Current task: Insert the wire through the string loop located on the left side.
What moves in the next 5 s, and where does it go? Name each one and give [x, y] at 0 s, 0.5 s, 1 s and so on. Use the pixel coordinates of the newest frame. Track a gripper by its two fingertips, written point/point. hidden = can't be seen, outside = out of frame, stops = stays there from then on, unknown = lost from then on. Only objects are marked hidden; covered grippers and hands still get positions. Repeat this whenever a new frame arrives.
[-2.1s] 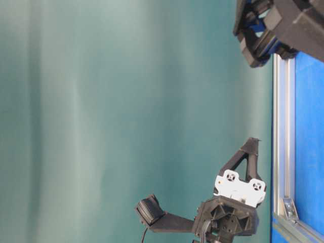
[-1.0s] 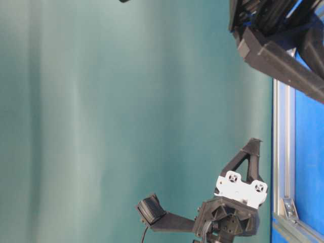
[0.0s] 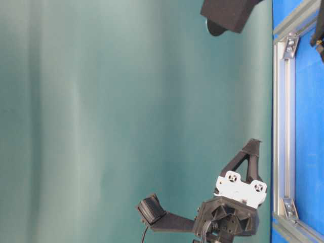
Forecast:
black wire with USB plug: hidden hidden hidden hidden hidden hidden hidden hidden [320, 152] [322, 196] [321, 215]
left gripper: [259, 140]/[254, 139] [259, 141]/[255, 140] [260, 141]/[255, 140] [261, 141]/[256, 140] [261, 141]/[256, 140] [261, 141]/[256, 140] [261, 142]/[256, 141] [262, 142]/[257, 141] [262, 143]/[257, 142] [264, 144]/[259, 143] [265, 146]/[260, 145]
right gripper: outside outside outside outside outside outside outside outside [321, 143]/[323, 141] [322, 179]/[323, 177] [321, 204]/[323, 201]

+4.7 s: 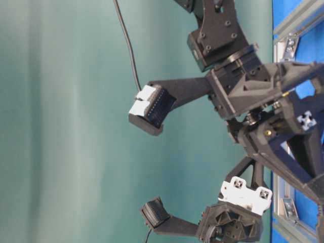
left gripper: [265, 146]/[260, 145] [265, 146]/[260, 145] [265, 146]/[260, 145] [265, 146]/[260, 145] [265, 146]/[260, 145] [265, 146]/[260, 145] [264, 146]/[260, 145] [264, 146]/[259, 145] [266, 188]/[262, 187] outside outside

